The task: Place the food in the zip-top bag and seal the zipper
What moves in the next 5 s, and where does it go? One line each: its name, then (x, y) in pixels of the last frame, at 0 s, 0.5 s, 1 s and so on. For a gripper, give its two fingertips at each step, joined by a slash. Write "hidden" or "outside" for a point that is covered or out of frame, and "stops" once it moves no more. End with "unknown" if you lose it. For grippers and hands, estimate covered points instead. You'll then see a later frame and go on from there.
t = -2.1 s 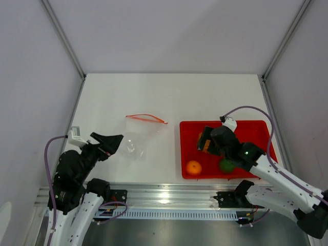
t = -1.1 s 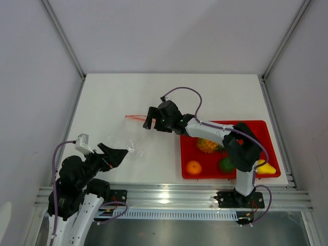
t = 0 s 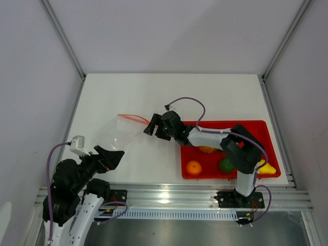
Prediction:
clear zip-top bag with orange zipper: (123, 134) (121, 134) (119, 134) (124, 139) (121, 166) (119, 171) (122, 171) (132, 165) (144, 163) (152, 160) (150, 156)
robot's left gripper: (110, 154)/(123, 151) (113, 155)/(125, 153) (113, 155)/(125, 153) (117, 153)/(128, 150) (113, 155)/(122, 147) (113, 166)/(121, 153) (115, 166)/(123, 150) (124, 159)/(130, 146) (127, 164)/(133, 152) (127, 165)/(131, 154) (123, 162)/(127, 153)
robot's right gripper: (145, 131)/(157, 134) (147, 125)/(157, 130) (148, 125)/(148, 125) (143, 122)/(143, 122) (139, 158)/(139, 157) (140, 164)/(140, 163) (139, 172)/(140, 171) (146, 159)/(146, 159) (146, 165)/(146, 165) (147, 165)/(147, 164) (151, 158)/(151, 158)

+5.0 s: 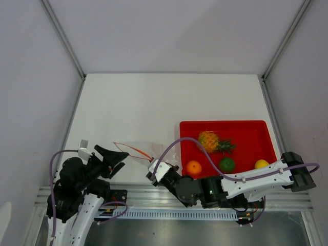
clear zip-top bag with orange zipper: (150, 156) (150, 157) (135, 150) (125, 145) (128, 147) (131, 148) (137, 146) (140, 154) stops
robot's left gripper: (124, 162)/(127, 153) (127, 160)/(130, 153) (130, 152)/(130, 152) (124, 141)/(124, 141) (129, 146)/(129, 146) (133, 146)/(133, 146) (128, 144)/(128, 144) (128, 152)/(128, 152) (136, 150)/(136, 150) (142, 146)/(142, 146) (144, 145)/(144, 145)
robot's right gripper: (151, 158)/(151, 158) (149, 160)/(150, 160) (143, 162)/(152, 152) (153, 146)/(169, 135) (139, 144)/(152, 133) (131, 145)/(141, 138) (150, 140)/(150, 140) (158, 143)/(158, 143) (155, 146)/(159, 144) (157, 142)/(172, 138) (196, 131)/(210, 141)

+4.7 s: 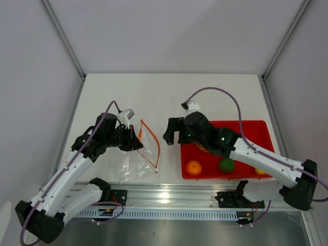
clear zip-top bag with orange zipper: (139, 155) (140, 154) (140, 154) (140, 154) (140, 155) (140, 155) (140, 155) (141, 156) (146, 156) stops
toy pineapple: (213, 143) (213, 143) (213, 143) (213, 143) (213, 144) (212, 144) (193, 136) (166, 132) (158, 137) (158, 141) (161, 143)
robot's right gripper: (164, 136)/(182, 133) (206, 131)/(218, 145) (230, 133)/(235, 152) (225, 136)/(229, 154) (220, 137)/(224, 151) (221, 143)/(221, 143) (209, 122)/(209, 122) (167, 120)/(167, 120) (164, 122)/(164, 122) (169, 128)/(169, 128) (174, 132)/(174, 132)

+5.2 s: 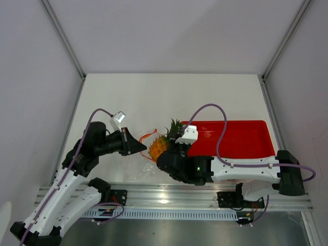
clear zip-top bag with orange zipper: (146, 156) (143, 155) (144, 153) (145, 154) (147, 156) (147, 158) (146, 156) (144, 147) (142, 142) (140, 140) (140, 144)
toy pineapple: (163, 143) (158, 143) (153, 143) (147, 149) (149, 156) (149, 158) (148, 158) (145, 149) (143, 145) (142, 145) (143, 153)
robot's left gripper: (146, 147)/(146, 147) (147, 145)/(147, 145) (146, 141)/(146, 141) (147, 141)/(147, 141) (148, 144)/(148, 144) (149, 147)/(149, 147) (148, 150)/(148, 150) (142, 147)/(142, 147) (137, 145)/(137, 145) (134, 140)/(134, 140) (133, 150)/(133, 150)
robot's right gripper: (174, 133)/(174, 133) (162, 127)/(162, 127) (164, 142)/(164, 142) (149, 149)/(164, 146) (173, 130)/(184, 129) (166, 146)/(173, 143) (163, 147)/(168, 144) (161, 143)/(161, 143) (157, 133)/(157, 133) (150, 129)/(150, 129) (149, 134)/(149, 134)

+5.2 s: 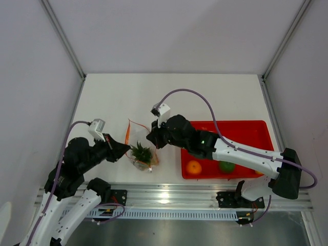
clear zip-top bag with orange zipper: (141, 147) (138, 149) (138, 149) (137, 152) (136, 155) stops
toy pineapple: (143, 156) (140, 158) (141, 157) (137, 156) (136, 157) stops
orange fruit: (194, 168) (194, 168) (194, 168) (194, 168) (194, 168) (194, 168) (194, 168) (192, 163) (171, 156) (142, 159) (130, 160)
robot's left gripper: (129, 146)/(129, 146) (125, 139)/(129, 140) (129, 134)/(129, 134) (128, 134)/(128, 134) (129, 135)/(129, 135) (129, 135)/(129, 135) stops
robot's right gripper: (147, 137)/(147, 137) (145, 141)/(145, 141) (145, 143)/(147, 142) (148, 145)/(162, 136) (178, 151)/(193, 145) (182, 163)/(198, 159) (186, 169)/(202, 167) (187, 167)/(200, 166) (173, 148)/(185, 144) (136, 168)/(143, 155) (124, 168)/(131, 155)

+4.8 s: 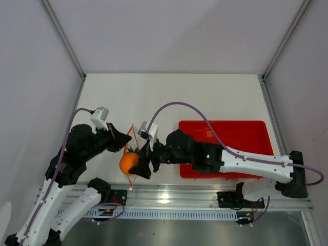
clear zip-top bag with orange zipper: (136, 155) (136, 155) (139, 149) (140, 147) (139, 147) (137, 147) (135, 148) (137, 147) (138, 151) stops
orange fruit: (131, 164) (129, 155) (134, 143) (133, 139) (130, 137) (126, 138) (119, 148) (123, 147) (129, 144) stops
robot's right gripper: (129, 170)/(135, 156) (127, 159)/(136, 147) (133, 146)/(145, 137) (127, 140)/(139, 133) (124, 142)/(135, 134) (120, 141)/(131, 134) (120, 143)/(136, 134) (128, 142)/(143, 134) (168, 135)/(186, 130) (211, 136)/(228, 143) (219, 152)/(233, 163)

